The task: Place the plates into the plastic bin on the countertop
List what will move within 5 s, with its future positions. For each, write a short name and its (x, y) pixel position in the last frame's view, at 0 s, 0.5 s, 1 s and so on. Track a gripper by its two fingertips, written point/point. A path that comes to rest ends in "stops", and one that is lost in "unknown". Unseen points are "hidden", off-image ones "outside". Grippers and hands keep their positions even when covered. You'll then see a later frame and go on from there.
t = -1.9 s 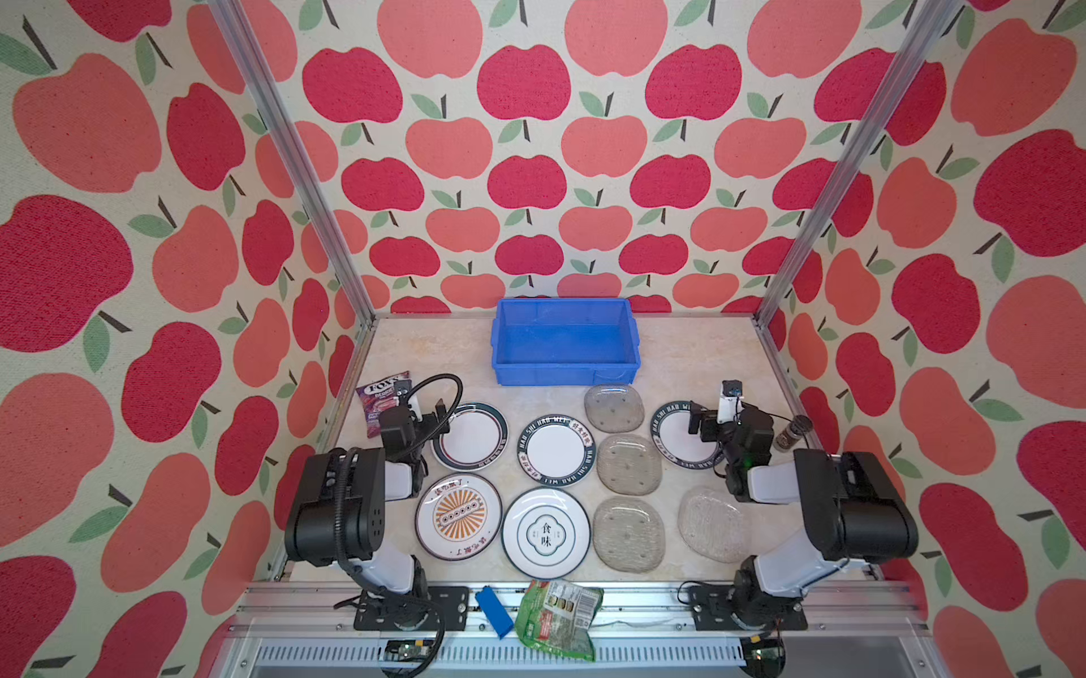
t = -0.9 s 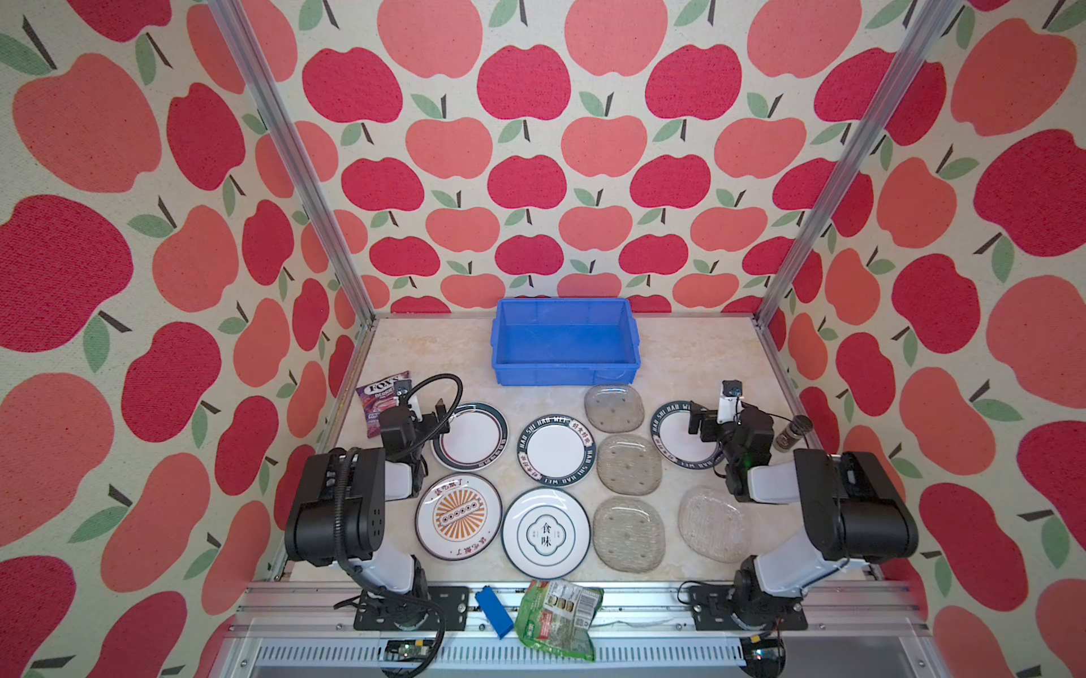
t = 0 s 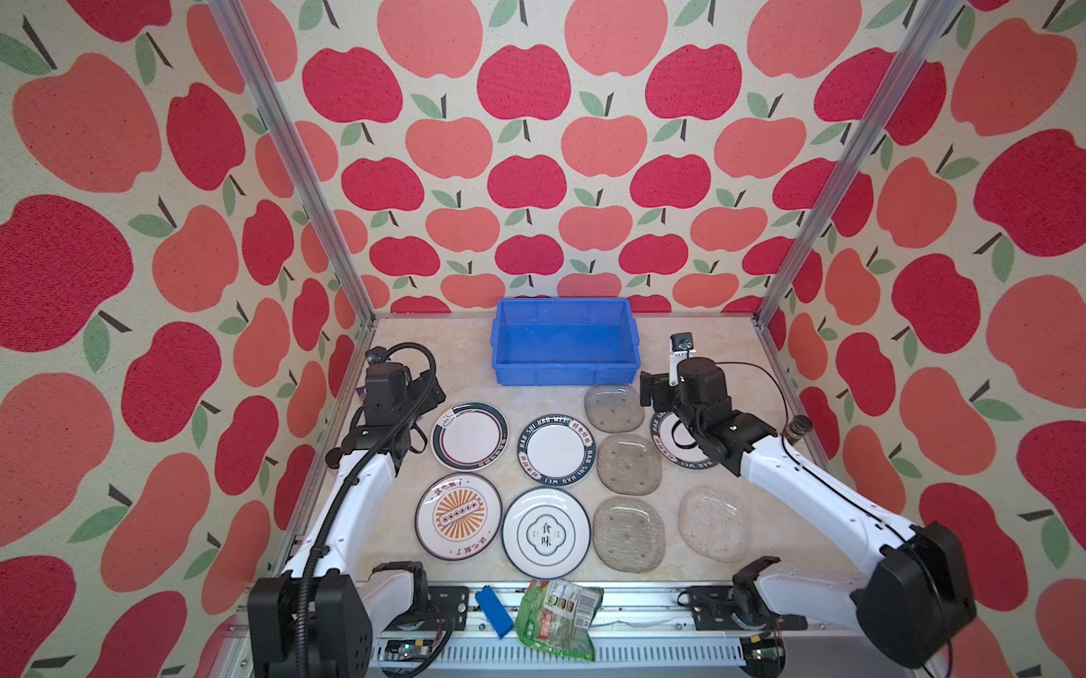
white plate with striped rim: (468, 436) (468, 436) (468, 436) (470, 436) (477, 436) (484, 436) (485, 434) (485, 434) (485, 434) (486, 431) (487, 420)
left gripper: (397, 366)/(433, 373) (431, 397)/(448, 410) (431, 412)/(443, 420) (440, 417)/(445, 422) (443, 419)/(446, 424) (455, 419)/(458, 424) stops
right gripper: (641, 376)/(675, 370) (580, 385)/(601, 368) (582, 358)/(592, 342) (572, 331)/(580, 317) (572, 329)/(579, 315) (557, 356)/(567, 342) (532, 387)/(544, 371) (517, 413)/(527, 395) (509, 421)/(517, 403) (500, 415)/(509, 398) (493, 415)/(503, 395)

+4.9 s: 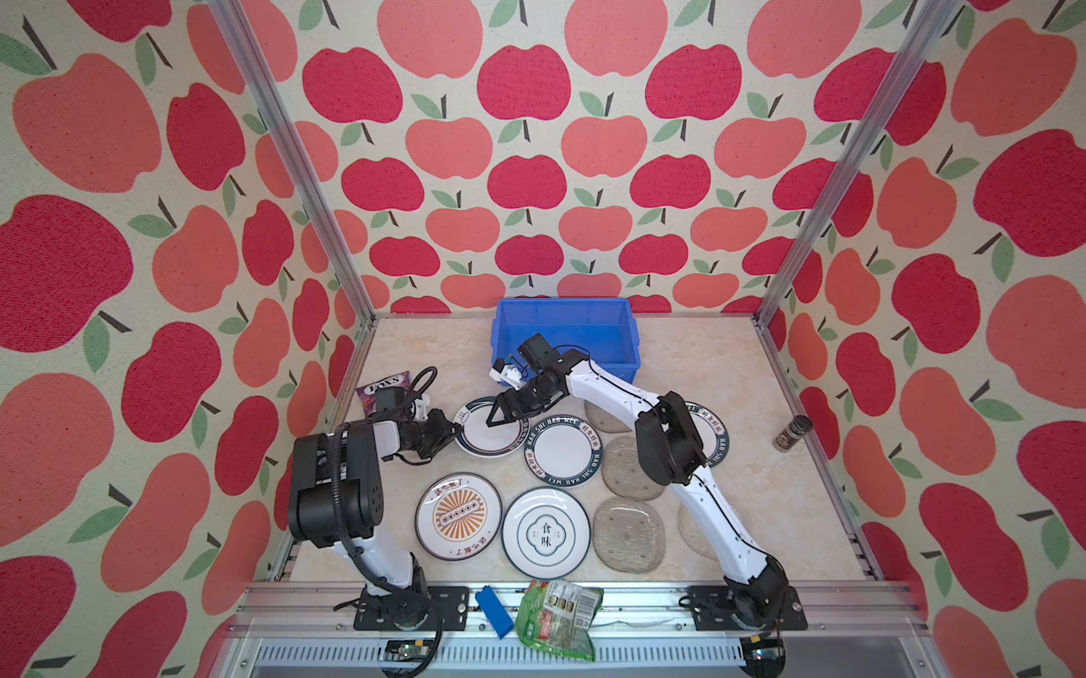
white plate with striped rim: (489, 425) (475, 382) (497, 328) (543, 315) (580, 321) (595, 339) (594, 346) (594, 349) (593, 350) (591, 351) (561, 359)
blue plastic bin: (565, 341) (565, 341) (565, 341) (565, 341) (567, 341) (570, 341) (570, 341) (570, 341) (569, 341) (567, 341) (537, 353)
left gripper: (460, 424)/(463, 429) (444, 381)/(447, 388) (465, 324)/(467, 331) (514, 307)/(516, 313) (553, 311)/(554, 317) (569, 328)/(569, 335) (568, 331)/(567, 341) (566, 332)/(565, 345) (564, 337)/(563, 349) (558, 344)/(558, 355) (537, 361)/(537, 370)
right gripper: (487, 424)/(497, 403) (529, 360)/(537, 343) (562, 326)/(571, 311) (599, 332)/(605, 317) (627, 338)/(631, 322) (634, 342)/(637, 326) (630, 342)/(634, 329) (627, 342)/(631, 331) (625, 342)/(628, 334) (621, 341)/(624, 335) (588, 355)/(593, 347)

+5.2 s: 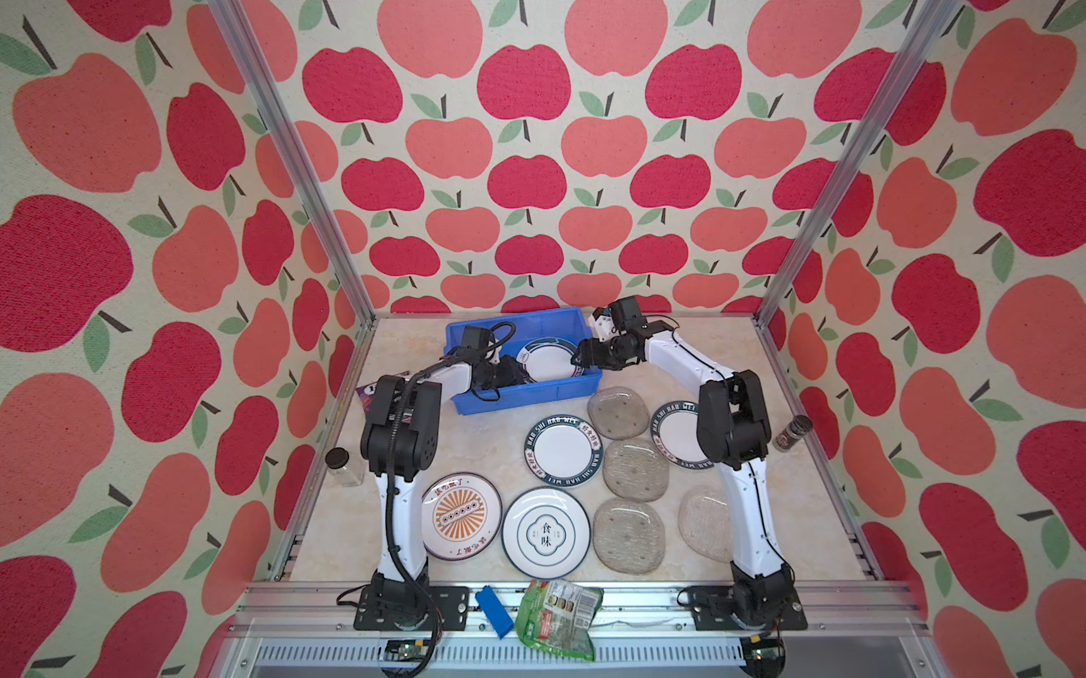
white plate with green lettered rim: (562, 451) (562, 451) (562, 451) (562, 451) (562, 451) (562, 451) (565, 449) (552, 438) (527, 384) (520, 353) (537, 353)
left gripper: (529, 368)/(529, 376) (519, 347)/(515, 362) (519, 348)/(515, 367) (534, 435)/(537, 453) (530, 440)/(533, 453) (532, 444)/(533, 452) (535, 444)/(535, 449) (521, 432)/(521, 437) (498, 377)/(498, 384) (493, 348)/(493, 355) (509, 348)/(509, 355)
right gripper: (574, 361)/(579, 353) (581, 357)/(587, 346) (604, 342)/(611, 328) (593, 375)/(600, 361) (590, 380)/(596, 367) (587, 381)/(594, 368) (587, 380)/(594, 368) (590, 376)/(596, 364) (603, 354)/(609, 343) stops

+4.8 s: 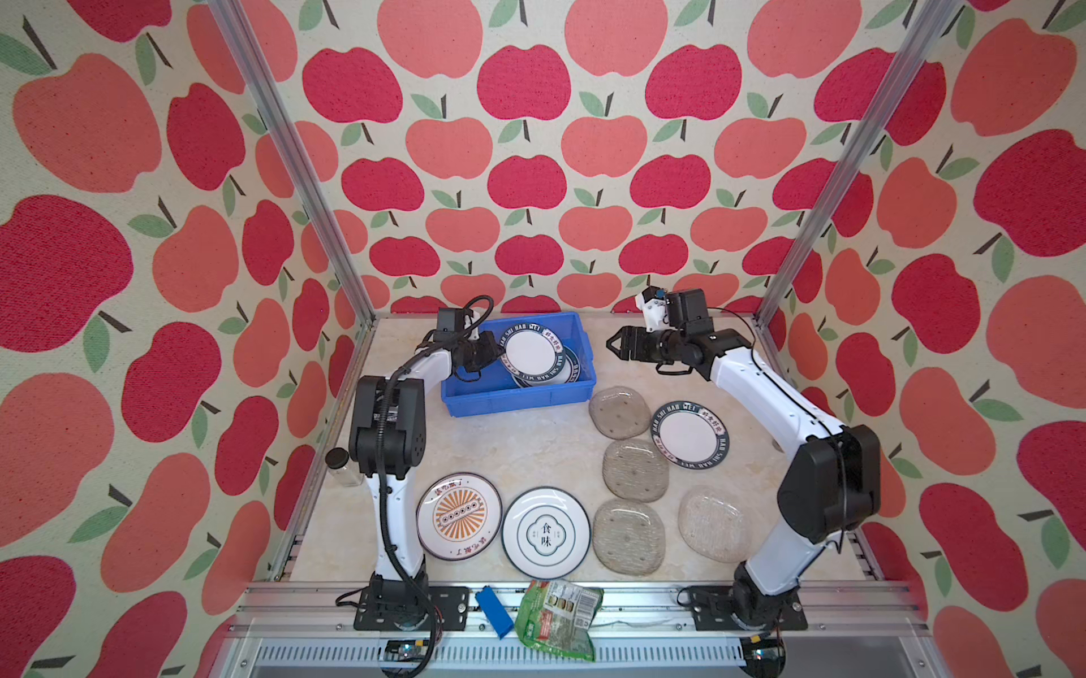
left gripper: (504, 347)/(504, 354) (518, 349)/(518, 356) (522, 346)/(521, 358) (516, 320)/(515, 334) (533, 326)/(532, 343) (537, 344)/(537, 362) stops
right gripper: (608, 347)/(613, 336) (608, 347)/(613, 336) (610, 349)/(615, 337) (640, 376)/(648, 363) (659, 418)/(670, 404) (711, 447)/(719, 434) (728, 458)/(732, 448) (724, 458)/(727, 451) (718, 448)/(721, 441) (720, 450)/(722, 445) (732, 456)/(735, 451)

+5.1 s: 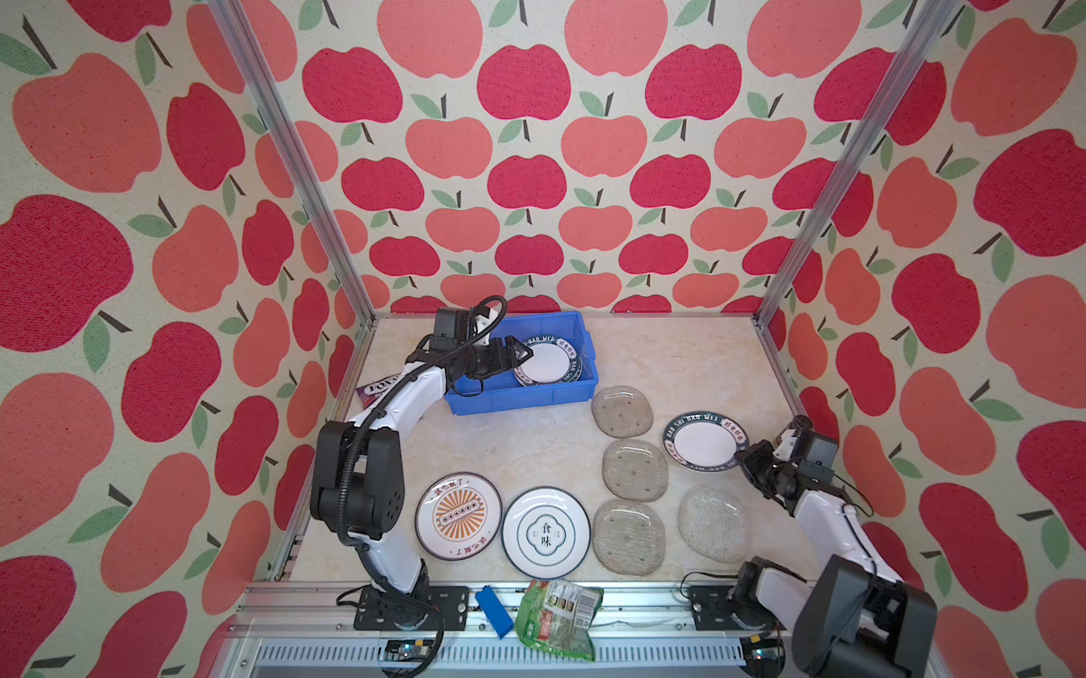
white plate with green lettered rim: (704, 441) (660, 384) (587, 352) (557, 346) (536, 329) (537, 332) (541, 350) (541, 357) stops
left gripper: (531, 347)/(529, 359) (541, 331)/(538, 346) (544, 338)/(536, 353) (526, 346)/(524, 354) (509, 332)/(509, 339) (513, 330)/(513, 337) (520, 343)/(519, 350) stops
right gripper: (735, 458)/(738, 453) (694, 394)/(696, 387) (621, 355)/(622, 349) (590, 346)/(592, 341) (587, 341)/(590, 331) (605, 340)/(611, 330) stops

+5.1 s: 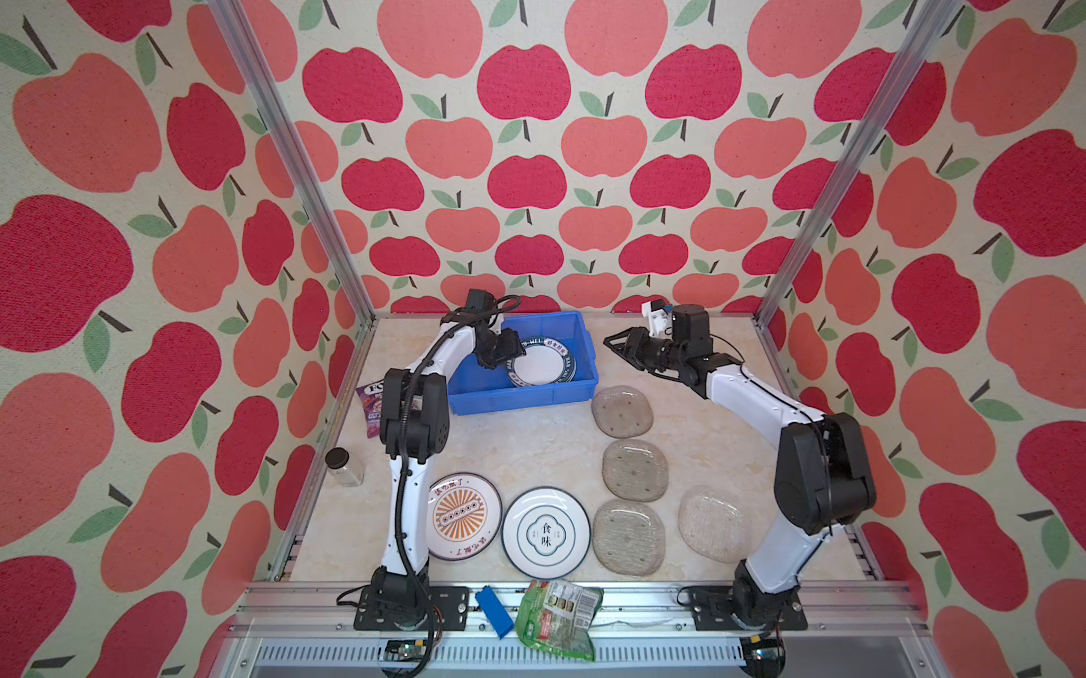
left gripper: (524, 341)/(523, 356) (519, 315)/(519, 331) (516, 331)/(516, 346) (526, 339)/(526, 354) (538, 337)/(538, 353) (541, 334)/(541, 349) (518, 317)/(519, 332) (513, 316)/(516, 334) (506, 332)/(510, 352) (499, 344)/(504, 366) (489, 344)/(497, 364)
right gripper: (604, 344)/(609, 334) (609, 347)/(614, 337) (613, 351)/(618, 341) (618, 353)/(623, 342) (619, 354)/(624, 344) (621, 356)/(626, 346) (650, 368)/(655, 358) (651, 394)/(657, 384) (648, 407)/(654, 397) (645, 417)/(651, 407) (643, 415)/(650, 407)

